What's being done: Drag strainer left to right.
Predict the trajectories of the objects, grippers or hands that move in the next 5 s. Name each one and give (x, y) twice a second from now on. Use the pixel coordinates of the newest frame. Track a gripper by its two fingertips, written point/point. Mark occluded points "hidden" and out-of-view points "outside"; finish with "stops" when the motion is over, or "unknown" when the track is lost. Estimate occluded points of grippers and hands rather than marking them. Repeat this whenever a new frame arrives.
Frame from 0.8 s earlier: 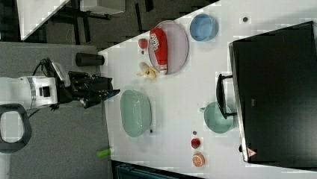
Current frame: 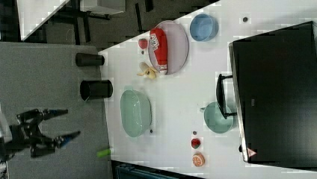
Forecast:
green oval strainer: (136, 113) (136, 113) (136, 113) (136, 113) (136, 113) (137, 113) (139, 111) (150, 109) (162, 107) (173, 105) (183, 103)
black robot gripper: (68, 111)/(80, 133) (86, 108)/(95, 127) (104, 105)/(109, 122) (117, 103)/(121, 121) (129, 102)/(132, 120) (139, 100)/(142, 120) (142, 99)/(144, 119) (155, 96)/(156, 118) (168, 94)/(168, 117) (180, 91)/(181, 115) (193, 88)/(194, 114)

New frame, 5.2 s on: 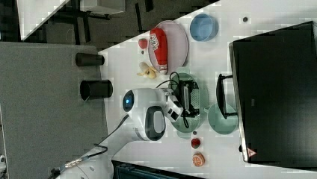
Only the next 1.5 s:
black robot gripper: (198, 87)/(199, 113) (191, 88)/(192, 113) (147, 86)/(153, 111) (116, 84)/(125, 109)

